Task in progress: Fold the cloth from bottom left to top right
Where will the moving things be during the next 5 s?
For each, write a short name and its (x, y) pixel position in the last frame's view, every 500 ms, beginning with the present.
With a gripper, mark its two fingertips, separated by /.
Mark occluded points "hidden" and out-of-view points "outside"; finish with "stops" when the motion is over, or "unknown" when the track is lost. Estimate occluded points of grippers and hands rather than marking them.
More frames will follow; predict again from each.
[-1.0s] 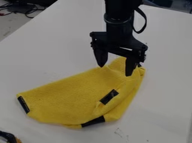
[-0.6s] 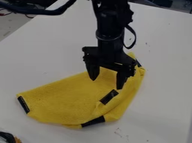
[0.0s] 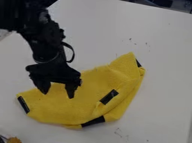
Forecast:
yellow cloth with black tape: (88, 95) (88, 95) (88, 95) (89, 94) (89, 92) (95, 90) (102, 87) (113, 83) (115, 83) stops
black robot gripper: (45, 94)/(71, 98) (13, 100)/(39, 102) (3, 114)/(29, 115) (13, 113)/(30, 113) (23, 105)/(30, 106) (38, 84)/(44, 85) (67, 67)/(72, 68) (117, 57)/(123, 58) (128, 61)/(139, 63) (128, 66)/(146, 70) (131, 62)/(156, 68)

